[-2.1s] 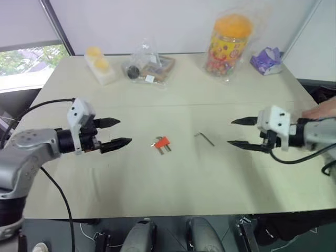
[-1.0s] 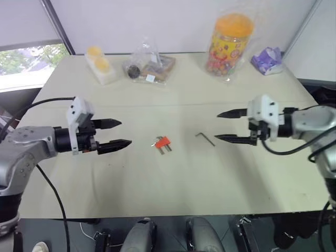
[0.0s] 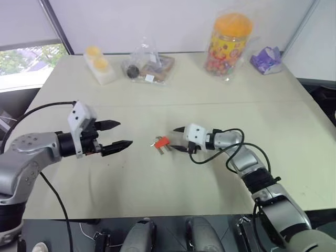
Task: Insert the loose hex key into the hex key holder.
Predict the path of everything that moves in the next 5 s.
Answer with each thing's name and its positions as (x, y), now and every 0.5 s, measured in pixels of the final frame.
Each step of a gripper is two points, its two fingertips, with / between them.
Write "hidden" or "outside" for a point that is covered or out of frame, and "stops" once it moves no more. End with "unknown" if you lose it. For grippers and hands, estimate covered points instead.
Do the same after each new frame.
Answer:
orange hex key holder with keys: (162, 144) (160, 144) (158, 144) (160, 133) (164, 96) (161, 90) (159, 96) (161, 97) (162, 97) (161, 96) (160, 92)
left gripper: (121, 123)/(133, 141) (120, 123)/(133, 141) (120, 122)/(133, 141) (120, 117)/(134, 135) (139, 93)/(151, 111) (151, 84)/(163, 100) (155, 83)/(166, 100) (162, 92)/(164, 95) (163, 93)/(166, 96) (163, 92)/(165, 95) (162, 88)/(164, 91)
right gripper: (173, 130)/(170, 145) (168, 133)/(165, 146) (164, 135)/(162, 146) (165, 127)/(164, 135) (172, 89)/(171, 99) (169, 82)/(169, 94) (166, 89)/(166, 100) (167, 88)/(167, 99) (173, 83)/(171, 104) (198, 89)/(189, 114) (204, 125)/(194, 140)

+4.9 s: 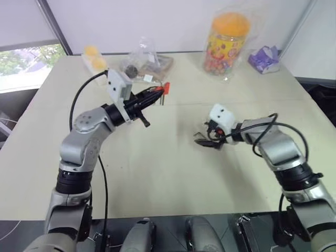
L-shaped metal hex key: (205, 139) (204, 137) (201, 127) (189, 71) (178, 59) (175, 70) (175, 72) stops
right gripper: (204, 123)/(194, 141) (202, 130)/(194, 138) (199, 122)/(196, 125) (195, 59)/(193, 62) (185, 45)/(182, 49) (179, 54)/(177, 59) (179, 58)/(176, 62) stops

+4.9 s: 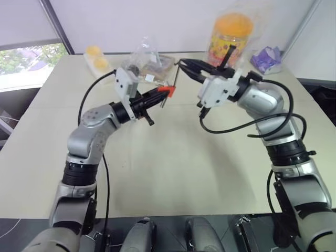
orange hex key holder with keys: (165, 93) (166, 92) (163, 88) (167, 87) (166, 84) (166, 83) (166, 83) (166, 82) (167, 82) (178, 93) (203, 125)
L-shaped metal hex key: (177, 73) (176, 68) (175, 68) (175, 56) (175, 56) (175, 57) (175, 58) (175, 63) (175, 74) (186, 92) (209, 126)
left gripper: (167, 89)/(170, 91) (168, 87)/(171, 90) (165, 83)/(167, 86) (169, 82)/(171, 84) (169, 79)/(171, 82) (168, 78)/(170, 80) (168, 78)/(170, 80) (168, 78)/(170, 80) (169, 77)/(171, 79) (180, 87)/(182, 90) (204, 120)/(206, 122)
right gripper: (180, 59)/(178, 64) (180, 53)/(177, 57) (178, 52)/(176, 57) (178, 40)/(176, 45) (178, 39)/(176, 43) (178, 40)/(176, 44) (178, 41)/(176, 45) (185, 49)/(182, 56) (205, 69)/(200, 80) (223, 80)/(216, 94) (233, 84)/(225, 98)

